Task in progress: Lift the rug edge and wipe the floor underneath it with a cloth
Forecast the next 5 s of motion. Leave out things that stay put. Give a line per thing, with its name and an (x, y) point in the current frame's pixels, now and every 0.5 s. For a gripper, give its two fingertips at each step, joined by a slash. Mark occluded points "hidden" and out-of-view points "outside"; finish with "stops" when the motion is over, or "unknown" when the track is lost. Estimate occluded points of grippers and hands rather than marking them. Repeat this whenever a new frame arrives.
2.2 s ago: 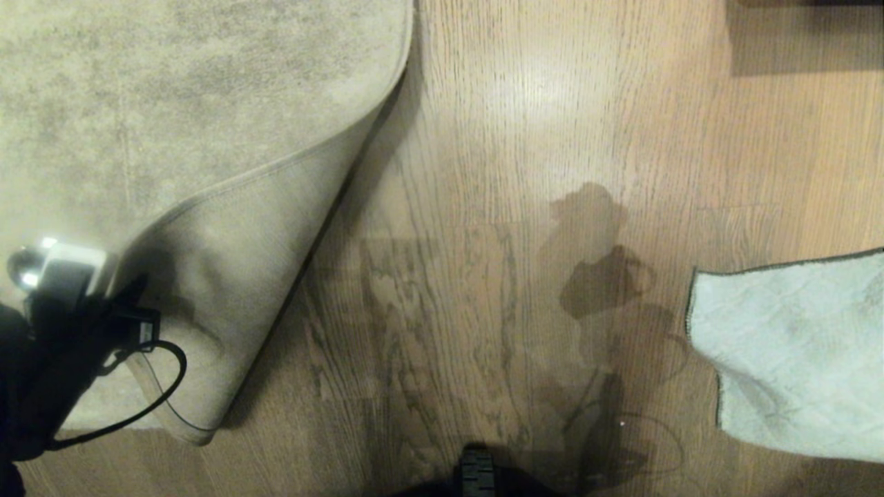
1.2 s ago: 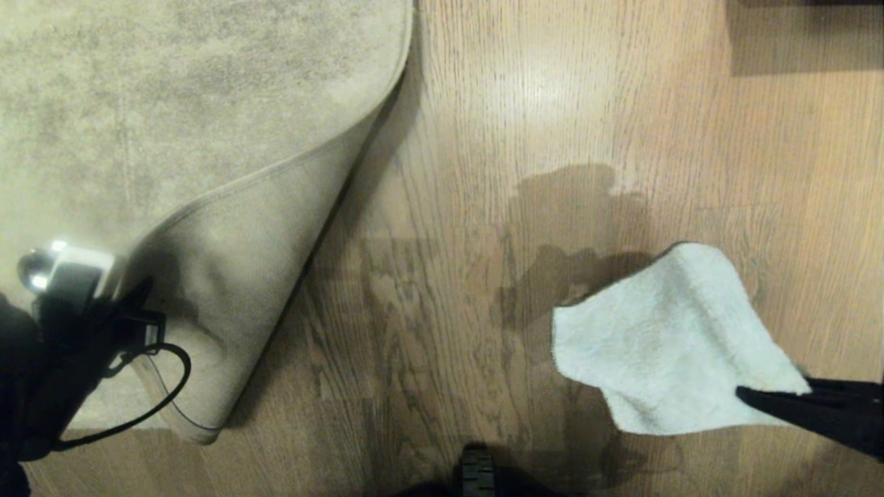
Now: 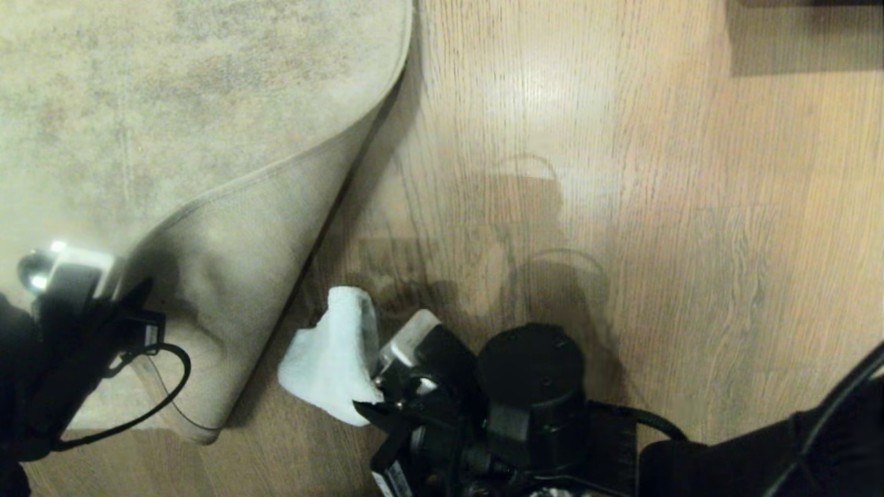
pale blue cloth: (341, 359) (311, 362) (311, 375) (346, 349) (379, 312) (414, 259) (388, 254) (298, 303) (274, 344) (305, 355) (345, 334)
robot's right gripper: (354, 393)/(356, 390) (296, 405)/(299, 402) (309, 415)/(311, 413) (356, 384)/(358, 383) (397, 334)/(399, 332) (436, 269)/(438, 268) (399, 271)/(402, 270) (285, 339)/(288, 336) (264, 382)/(267, 379) (301, 386)/(304, 384) (348, 376)/(350, 374)

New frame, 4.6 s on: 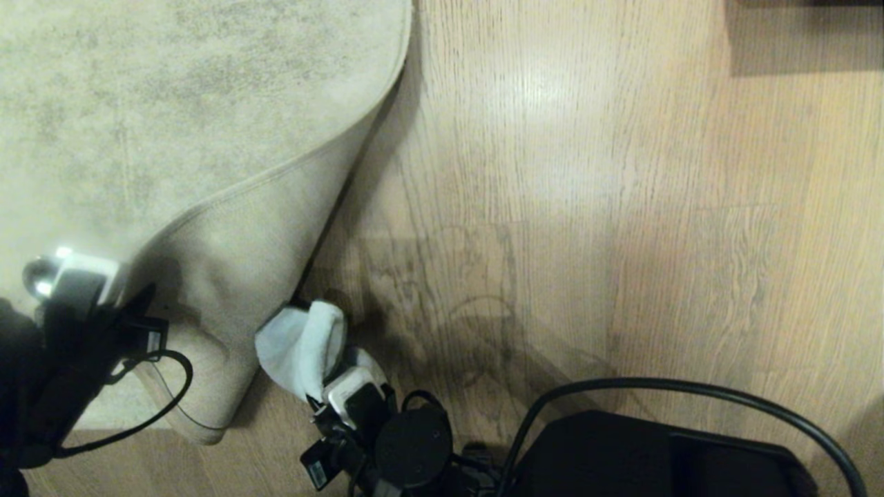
pale blue cloth: (312, 356) (353, 328) (393, 301) (434, 274) (400, 294) (327, 336) (317, 339) (340, 322) (368, 292) (398, 250) (387, 256)
robot's right gripper: (310, 386)/(313, 384) (359, 369)/(362, 368) (406, 325)/(408, 323) (456, 290)/(458, 289) (420, 320)/(423, 318) (303, 379)/(306, 376) (290, 397)/(293, 394) (337, 358)/(340, 356) (384, 307)/(386, 306) (424, 257)/(426, 257) (440, 244)/(442, 243)

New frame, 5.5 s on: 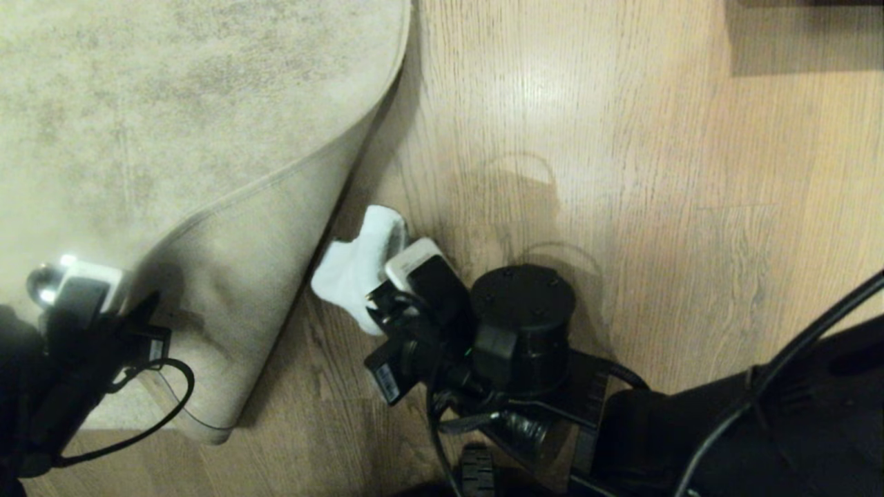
pale blue cloth: (366, 272) (301, 354) (308, 363) (319, 365) (358, 322) (396, 271) (459, 237) (428, 274) (326, 352) (285, 390) (291, 409)
robot's right gripper: (369, 301)/(372, 299) (296, 396)/(299, 393) (275, 413)/(278, 411) (320, 398)/(322, 396) (359, 349)/(361, 347) (408, 291)/(410, 289) (469, 256)/(471, 255) (454, 282)/(457, 280) (304, 442)/(307, 438) (259, 465)/(263, 462) (268, 480)/(271, 477)

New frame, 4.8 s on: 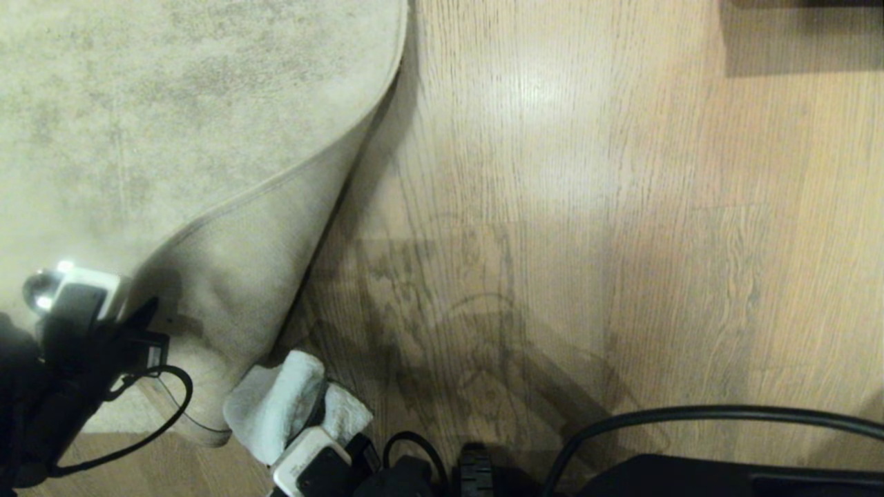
pale blue cloth: (290, 409) (293, 408) (316, 376) (339, 353) (363, 330) (386, 295) (434, 228) (556, 178) (703, 174) (790, 225) (819, 312)
robot's right gripper: (266, 478)/(269, 475) (272, 467)/(275, 464) (300, 419)/(302, 416) (329, 394)/(331, 392) (360, 366)/(362, 364) (409, 306)/(411, 305) (465, 232)/(467, 232) (583, 171)/(585, 171) (734, 185)/(737, 184) (838, 243)/(841, 243) outside

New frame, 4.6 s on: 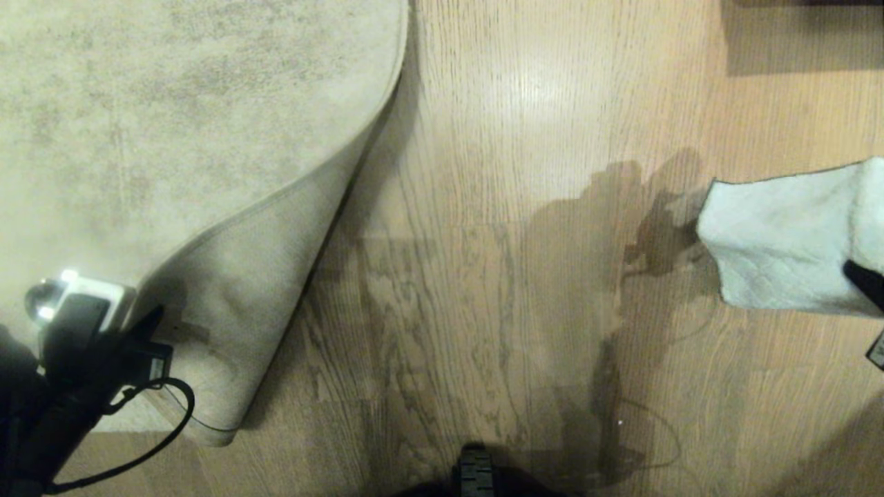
pale blue cloth: (805, 236) (823, 331) (840, 426) (838, 443) stops
robot's left gripper: (163, 310)/(170, 312) (161, 308)/(168, 310) (160, 313)/(168, 315) (157, 309)/(164, 310) (150, 303)/(157, 304) (141, 305)/(149, 306) (148, 307)/(156, 308) (148, 305)/(156, 307) (148, 306)/(158, 307) (116, 294)/(180, 304) (65, 273)/(163, 287)
robot's right gripper: (859, 263)/(863, 262) outside outside outside stops

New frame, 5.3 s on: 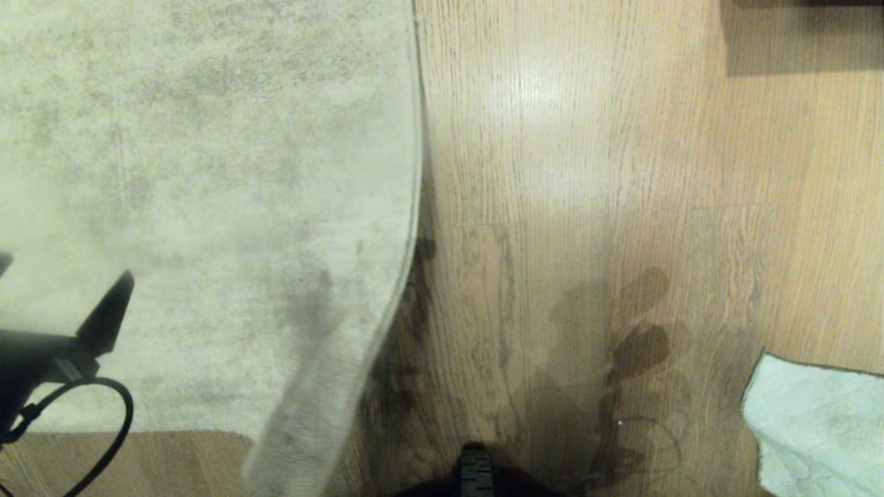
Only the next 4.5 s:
robot's left gripper: (34, 264)/(147, 277) (40, 281)/(156, 297) (104, 318)/(203, 342) (134, 342)/(213, 365) (189, 368)/(194, 369) (205, 349)/(207, 350) (261, 359)/(263, 360) (364, 371)/(366, 372) (415, 391)/(417, 392) (398, 417)/(399, 418)

